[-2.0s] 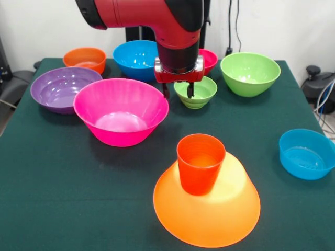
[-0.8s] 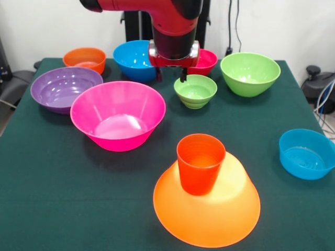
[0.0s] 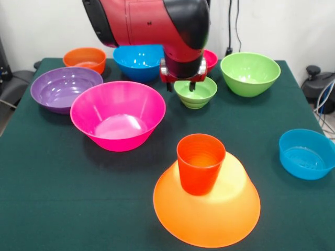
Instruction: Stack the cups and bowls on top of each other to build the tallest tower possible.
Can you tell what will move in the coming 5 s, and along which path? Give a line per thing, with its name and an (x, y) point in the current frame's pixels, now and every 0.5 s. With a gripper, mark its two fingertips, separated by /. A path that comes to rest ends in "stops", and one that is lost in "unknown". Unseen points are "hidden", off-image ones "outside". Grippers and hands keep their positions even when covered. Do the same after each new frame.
small green bowl: (195, 92) (197, 91) (198, 91) (203, 90) (204, 95) (189, 83) (158, 60) (121, 40) (99, 35) (103, 42) (127, 56)
gripper: (190, 90)/(174, 90) (194, 92)/(178, 92) (193, 95)/(179, 95) (187, 96)/(187, 96) (185, 95)/(185, 95) (173, 81)/(173, 81) (138, 52)/(138, 52) (96, 25)/(96, 25) (72, 21)/(72, 21) (80, 31)/(80, 31) (103, 47)/(103, 47)

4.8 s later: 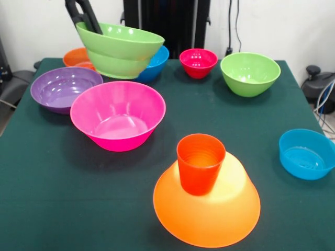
small green bowl: (119, 49) (138, 66) (146, 74) (153, 83) (169, 99) (187, 114) (210, 121) (246, 125) (289, 123) (264, 120) (241, 118)
gripper: (96, 40)/(96, 40) (112, 56)/(112, 56) (119, 67)/(119, 67) (117, 70)/(117, 70) (135, 86)/(135, 86) (155, 106)/(155, 106) (160, 107)/(160, 107) (205, 117)/(205, 117) (248, 116)/(248, 116) (226, 109)/(226, 109) (206, 111)/(206, 111)

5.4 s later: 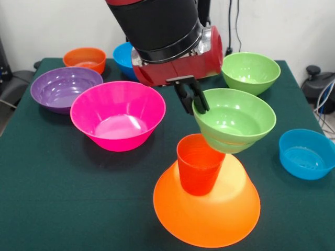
small green bowl: (233, 120) (225, 122) (213, 126) (209, 128) (207, 129) (206, 131) (207, 134) (208, 136) (208, 139) (207, 141) (206, 141)
gripper: (200, 112)/(200, 112) (192, 114)/(192, 114) (181, 118)/(181, 118) (179, 120)/(179, 120) (177, 121)/(177, 121) (176, 123)/(176, 123) (178, 126)/(178, 126) (180, 131)/(180, 131) (179, 134)/(179, 134) (177, 138)/(177, 138) (176, 139)/(176, 139)

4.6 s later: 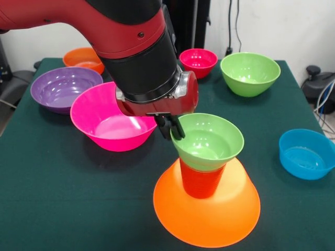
gripper: (176, 139)/(176, 139) (176, 139)/(176, 139) (189, 141)/(164, 141) (189, 143)/(165, 143) (189, 142)/(164, 142) (187, 124)/(160, 125) (183, 90)/(155, 92) (151, 62)/(124, 63) (89, 63)/(65, 60) (65, 64)/(42, 59) (69, 66)/(47, 62)

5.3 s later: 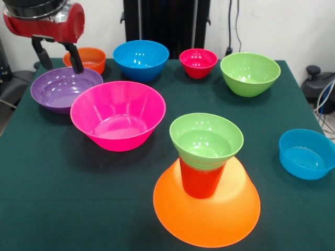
gripper: (78, 74)/(55, 70) (97, 85)/(76, 83) (105, 83)/(85, 82) (106, 84)/(86, 83) (105, 81)/(85, 81) (109, 78)/(89, 80) (126, 77)/(108, 82) (133, 79)/(116, 85) (141, 79)/(123, 87) (154, 75)/(136, 85) (157, 74)/(138, 84)

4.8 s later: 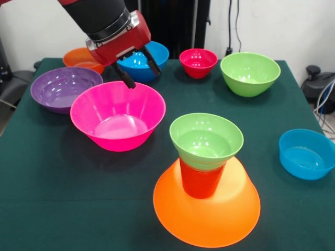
gripper: (157, 74)/(138, 84) (157, 73)/(138, 83) (162, 77)/(143, 87) (191, 84)/(171, 95) (217, 79)/(196, 90) (243, 77)/(223, 87) (258, 83)/(240, 91) (246, 86)/(228, 94) (236, 85)/(218, 92) (241, 83)/(224, 90) (246, 84)/(230, 92)

